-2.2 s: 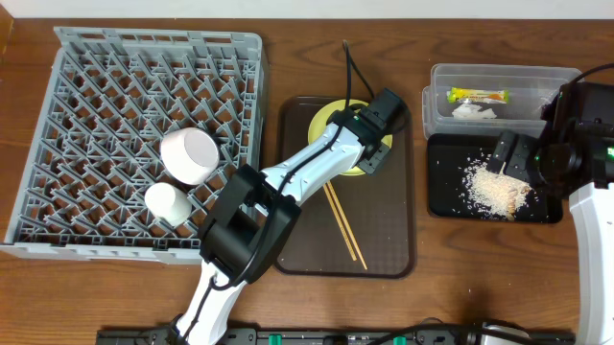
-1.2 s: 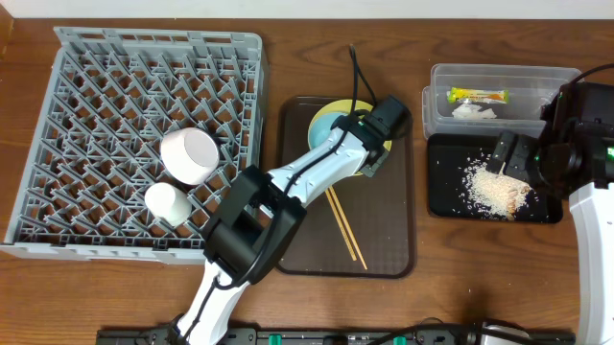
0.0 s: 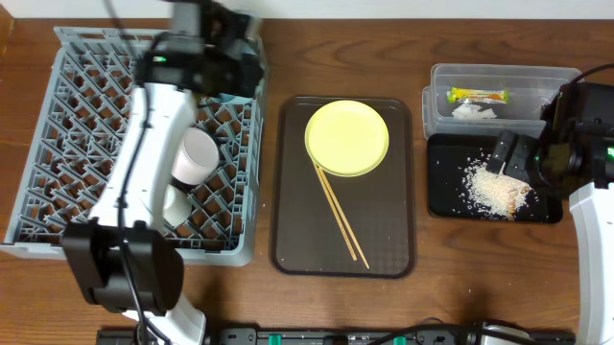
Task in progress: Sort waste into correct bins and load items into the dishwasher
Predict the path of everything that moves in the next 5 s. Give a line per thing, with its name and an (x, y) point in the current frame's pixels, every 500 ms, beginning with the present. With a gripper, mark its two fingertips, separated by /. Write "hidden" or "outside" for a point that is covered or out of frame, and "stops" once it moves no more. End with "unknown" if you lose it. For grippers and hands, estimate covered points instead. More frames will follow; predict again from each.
light blue bowl: (233, 77) (219, 79) (205, 87) (196, 88) (200, 89) (204, 90) (201, 98) (197, 107) stops
robot's left gripper: (261, 73)/(262, 73) (232, 70)/(233, 69) (200, 73)/(200, 72) (196, 69)/(196, 68) (210, 68)/(210, 67) (203, 72)/(203, 71) (174, 96)/(179, 82) (147, 91)/(161, 68) (215, 149)/(255, 131) (280, 183)/(321, 171) (298, 211)/(337, 202)

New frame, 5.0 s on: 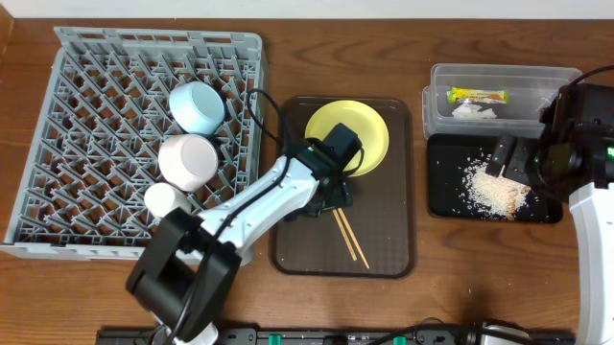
wooden chopstick: (334, 211) (335, 212) (337, 213) (333, 215) (328, 218) (322, 218) (296, 195) (245, 142) (233, 150) (235, 164) (235, 165)
robot's left gripper: (298, 211)/(337, 202) (297, 220)/(335, 211) (299, 219)/(337, 210) (302, 218)/(339, 208) (301, 222)/(332, 215) (314, 218)/(320, 217) (310, 200)/(312, 200) (238, 128)/(240, 128) (232, 142)/(234, 142) (238, 141)/(257, 140) (311, 187)/(336, 185)

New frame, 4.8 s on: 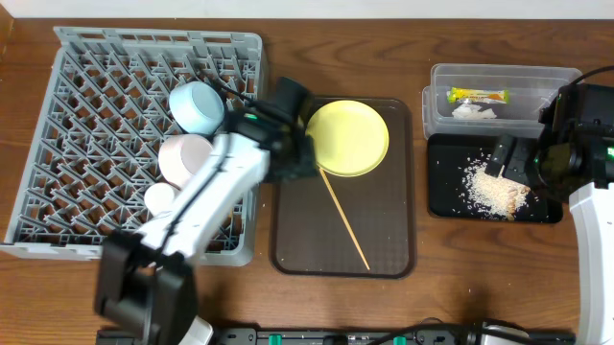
wooden chopstick: (343, 218) (343, 218) (324, 213) (284, 180) (253, 154) (246, 168) (244, 174) stops
yellow plate: (346, 138) (346, 138) (349, 137) (354, 135) (354, 135) (354, 135) (354, 135) (354, 135) (354, 135) (331, 138) (319, 138)
robot's left gripper: (284, 166)/(309, 163) (325, 209)/(349, 208) (325, 205)/(327, 205) (292, 159)/(294, 159) (241, 129)/(243, 129) (239, 138)/(250, 140) (264, 120)/(287, 127) (352, 144)/(373, 161) (351, 166)/(362, 179) (338, 174)/(340, 177) (336, 171)/(341, 177)

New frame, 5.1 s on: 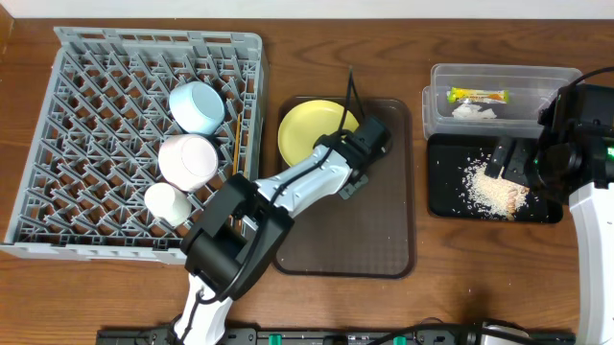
yellow plate: (319, 137) (302, 134) (301, 113) (266, 84) (251, 92) (293, 114) (348, 139) (348, 139) (348, 139) (337, 137) (324, 134)
robot's left gripper: (337, 173)/(339, 175) (325, 166)/(325, 167) (328, 144)/(329, 146) (300, 112)/(302, 114) (280, 96)/(282, 96) (260, 88)/(261, 88) (265, 88)/(273, 89) (326, 113)/(350, 127) (364, 152)/(382, 174) (359, 170)/(363, 176) (349, 164)/(350, 165)

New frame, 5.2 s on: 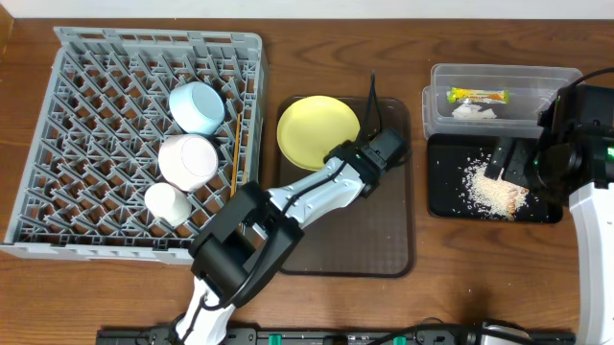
yellow plate: (319, 133) (304, 114) (287, 92) (273, 81) (262, 87) (253, 94) (247, 103) stops
robot's left gripper: (344, 161)/(345, 162) (347, 135)/(349, 137) (337, 115)/(339, 117) (300, 96)/(302, 97) (288, 92)/(290, 93) (264, 87)/(266, 87) (209, 87)/(247, 85) (193, 173)/(239, 168) (179, 198)/(229, 201) (175, 217)/(226, 220) (175, 218)/(226, 221)
robot's right gripper: (493, 165)/(545, 185) (493, 165)/(545, 185) (493, 165)/(546, 185) (493, 165)/(545, 185) (493, 165)/(545, 185) (493, 165)/(545, 185) (489, 145)/(540, 164) (471, 143)/(522, 152) (490, 175)/(549, 183) (480, 232)/(536, 241) (489, 208)/(549, 217)

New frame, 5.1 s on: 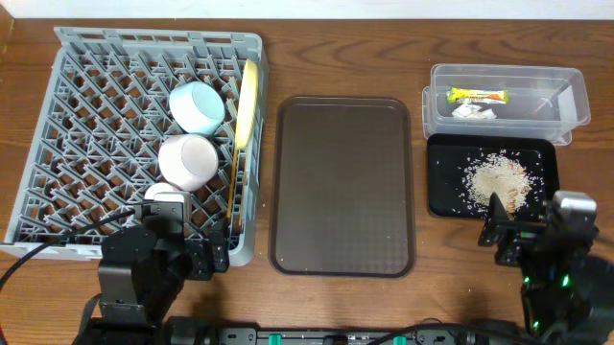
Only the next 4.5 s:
robot's left gripper: (175, 218)/(227, 221) (175, 218)/(227, 222) (175, 218)/(227, 222) (175, 218)/(227, 222) (169, 224)/(219, 224) (174, 196)/(222, 197) stops
robot's right gripper: (494, 196)/(555, 203) (465, 190)/(519, 192) (456, 197)/(508, 196) stops

